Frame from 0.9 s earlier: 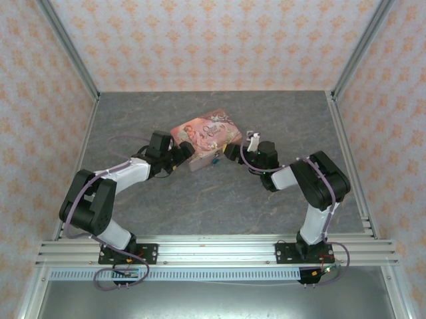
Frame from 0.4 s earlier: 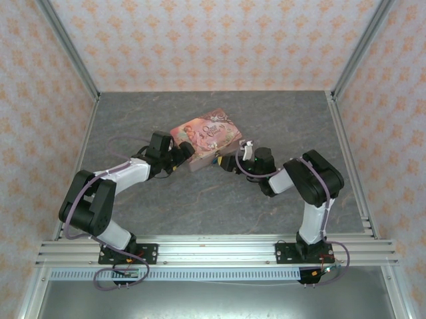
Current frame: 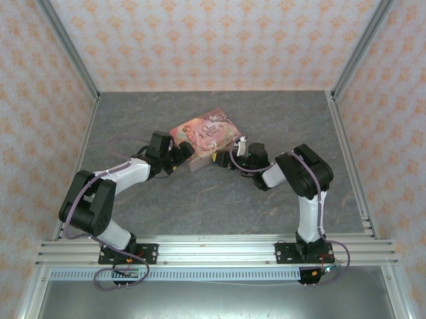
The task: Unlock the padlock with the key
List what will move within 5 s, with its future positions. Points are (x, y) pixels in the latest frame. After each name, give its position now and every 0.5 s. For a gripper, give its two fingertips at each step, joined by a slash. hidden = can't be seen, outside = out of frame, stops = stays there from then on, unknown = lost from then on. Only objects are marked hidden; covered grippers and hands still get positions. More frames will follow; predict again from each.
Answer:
small blue padlock with key: (216, 159) (216, 159) (217, 159) (218, 158) (219, 157) (222, 155) (224, 153) (226, 151) (226, 150) (227, 149) (230, 145)
robot's left gripper: (178, 163)/(192, 152) (178, 163)/(191, 152) (178, 163)/(191, 152) (178, 163)/(191, 152) (179, 163)/(192, 152) (177, 165)/(192, 153) (171, 168)/(187, 155) (179, 158)/(196, 147) (203, 148)/(220, 138) (203, 150)/(221, 141) (199, 152)/(217, 143)
robot's right gripper: (213, 155)/(220, 155) (212, 157)/(217, 157) (215, 158)/(218, 158) (219, 157)/(219, 157) (221, 153)/(221, 153) (226, 148)/(226, 149) (234, 147)/(234, 147) (230, 145)/(230, 145) (228, 146)/(228, 146) (230, 145)/(230, 145) (233, 142)/(233, 142)

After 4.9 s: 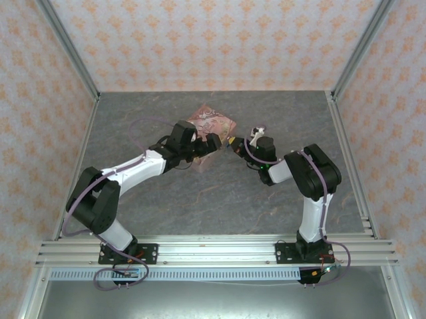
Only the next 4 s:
small blue padlock with key: (228, 144) (237, 155) (240, 186) (238, 195) stops
robot's left gripper: (200, 152)/(218, 143) (186, 149)/(206, 140) (167, 159)/(188, 151) (156, 161)/(178, 153) (129, 157)/(155, 151) (113, 163)/(139, 156) (127, 157)/(151, 154) (128, 152)/(151, 151) (127, 148)/(150, 146)
robot's right gripper: (231, 140)/(231, 140) (241, 148)/(241, 148) (241, 183)/(241, 183) (236, 186)/(241, 187) (255, 155)/(272, 156) (280, 154)/(304, 158) (283, 152)/(306, 156) (281, 152)/(304, 154) (289, 144)/(311, 149)

